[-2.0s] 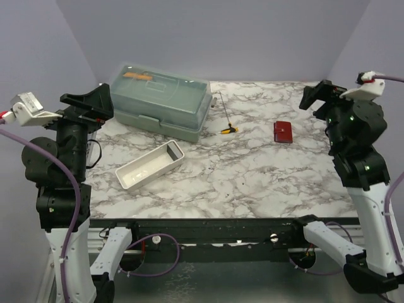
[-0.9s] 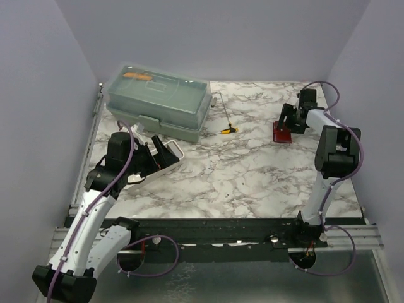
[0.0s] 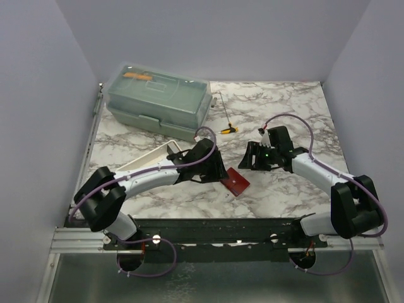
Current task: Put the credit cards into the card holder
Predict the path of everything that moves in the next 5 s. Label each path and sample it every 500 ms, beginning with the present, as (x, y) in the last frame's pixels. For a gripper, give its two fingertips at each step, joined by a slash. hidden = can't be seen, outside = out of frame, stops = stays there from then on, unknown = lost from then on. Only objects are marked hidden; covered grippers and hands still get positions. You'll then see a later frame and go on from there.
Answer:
robot's left gripper: (219, 180)/(229, 178) (224, 181)/(228, 178) (223, 180)/(227, 179) (216, 182)/(235, 176) (219, 180)/(231, 176) (221, 179)/(237, 176) (229, 178)/(237, 177) (229, 177)/(237, 176) (230, 176)/(233, 175) (225, 173)/(225, 173) (230, 169)/(230, 169)
robot's right gripper: (239, 166)/(250, 168) (239, 174)/(250, 176) (237, 181)/(243, 183) (238, 180)/(239, 180) (240, 178)/(241, 178) (240, 178)/(241, 178) (241, 179)/(242, 179) (242, 178)/(242, 179) (242, 178)/(243, 179) (244, 175)/(248, 177) (240, 171)/(253, 172)

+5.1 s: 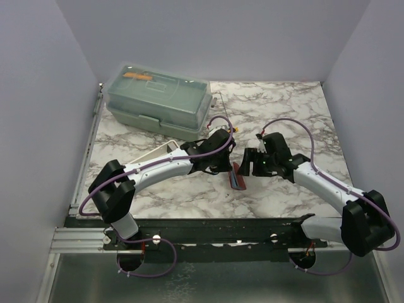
robot's right gripper: (238, 173)/(252, 173) (233, 179)/(248, 179) (240, 176)/(251, 176) (241, 175)/(251, 176) (242, 176)/(249, 176) (242, 176)/(249, 176) (241, 176)/(251, 176) (241, 177)/(253, 178) (242, 176)/(256, 177) stops

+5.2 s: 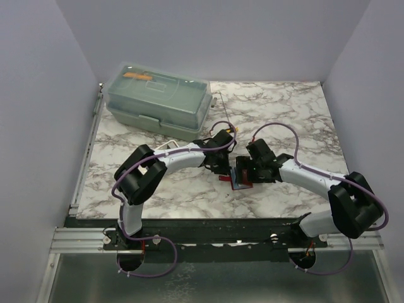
red card holder: (241, 177) (242, 177) (241, 177) (240, 177) (241, 177) (243, 177) (244, 177) (246, 177) (236, 177) (232, 177) (232, 178)
robot's left gripper: (227, 174)/(230, 173) (224, 173)/(227, 172) (224, 172)/(226, 172) (224, 170)/(228, 170) (226, 173)/(229, 173) (237, 172)/(238, 172) (255, 168)/(257, 167) (253, 172)/(255, 172) (218, 174)/(228, 173) (203, 177)/(217, 175) (205, 180)/(212, 179)
robot's right gripper: (237, 181)/(256, 181) (237, 180)/(253, 179) (239, 179)/(251, 178) (235, 179)/(245, 179) (235, 176)/(242, 178) (236, 176)/(248, 180) (249, 174)/(267, 181) (256, 176)/(266, 180) (244, 175)/(244, 175) (238, 175)/(240, 175) (240, 170)/(253, 171)

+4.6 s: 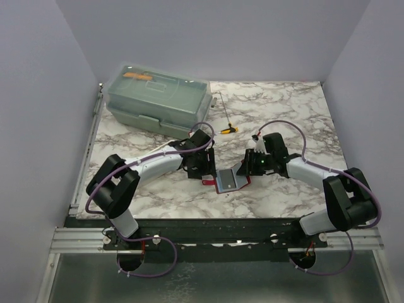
robot's left gripper: (203, 178)/(216, 176) (207, 181)/(210, 180) (209, 181)/(210, 181) (213, 176)/(213, 176) (214, 174)/(214, 174) (215, 173)/(215, 173) (214, 174)/(214, 174) (212, 174)/(212, 174) (211, 175)/(211, 175) (207, 179)/(207, 179) (207, 179)/(207, 179)
robot's right gripper: (238, 173)/(243, 173) (237, 167)/(253, 166) (223, 172)/(229, 171) (219, 178)/(222, 177) (220, 180)/(230, 178) (223, 180)/(234, 178) (230, 175)/(241, 173) (247, 169)/(261, 168) (229, 166)/(240, 164) (221, 175)/(231, 173) (218, 180)/(231, 175)

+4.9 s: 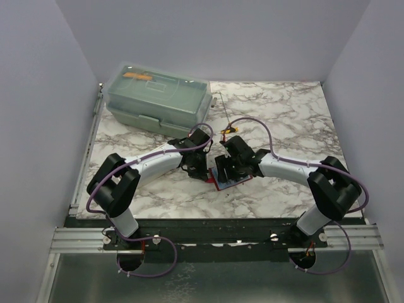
robot's right gripper: (219, 179)/(231, 175) (218, 180)/(232, 174) (224, 177)/(234, 173) (225, 177)/(240, 171) (221, 174)/(230, 171) (218, 178)/(230, 173) (217, 179)/(231, 174) (225, 175)/(238, 170) (229, 173)/(244, 168) (232, 172)/(247, 168) (236, 171)/(250, 167)

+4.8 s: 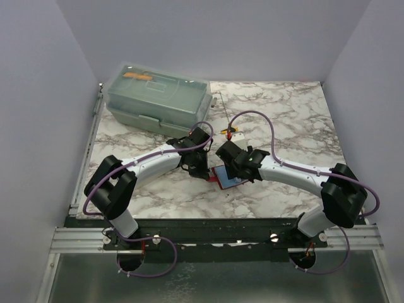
white rectangular tray: (150, 165) (150, 165) (150, 165) (150, 165) (150, 165) (150, 165) (150, 165) (150, 165) (151, 165) (155, 164) (158, 163)
robot's left gripper: (208, 178)/(208, 178) (208, 178)/(208, 178) (208, 178)/(208, 178) (208, 178)/(208, 178) (208, 179)/(208, 179) (188, 164)/(206, 162) (161, 153)/(175, 142) (171, 155)/(182, 144) (174, 152)/(182, 144) (177, 150)/(180, 147) (178, 152)/(178, 152)
robot's right gripper: (234, 171)/(249, 167) (236, 171)/(253, 167) (239, 171)/(258, 167) (240, 170)/(260, 167) (242, 168)/(260, 167) (232, 163)/(248, 161) (230, 166)/(246, 164) stops

